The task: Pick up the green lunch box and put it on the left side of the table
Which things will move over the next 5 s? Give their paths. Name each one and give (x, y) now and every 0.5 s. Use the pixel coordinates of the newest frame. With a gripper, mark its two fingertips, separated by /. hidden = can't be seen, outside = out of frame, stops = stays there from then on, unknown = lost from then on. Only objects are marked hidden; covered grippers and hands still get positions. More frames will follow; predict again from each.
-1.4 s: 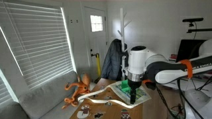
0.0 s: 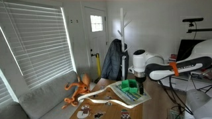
green lunch box: (129, 86) (129, 86) (129, 86) (129, 86) (129, 86) (129, 86) (129, 86) (129, 86) (129, 85) (127, 79) (122, 83)
gripper: (140, 85)/(141, 93) (142, 86)/(143, 93) (142, 77)/(141, 83) (141, 74)/(140, 79) (140, 73)/(139, 78) (136, 75)/(136, 79) (132, 76)/(132, 80) (132, 79)/(132, 82) (132, 80)/(132, 81) (131, 76)/(131, 76) (132, 73)/(132, 73)

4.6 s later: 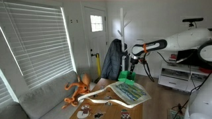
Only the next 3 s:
green lunch box: (127, 78) (120, 84) (115, 90) (112, 96) (111, 108) (113, 116) (112, 117)
gripper: (131, 74)/(131, 74) (130, 73)/(130, 73) (114, 86)/(115, 86) (112, 90)/(112, 90) (110, 99)/(110, 99) (109, 109)/(109, 110) (106, 113)/(106, 113)

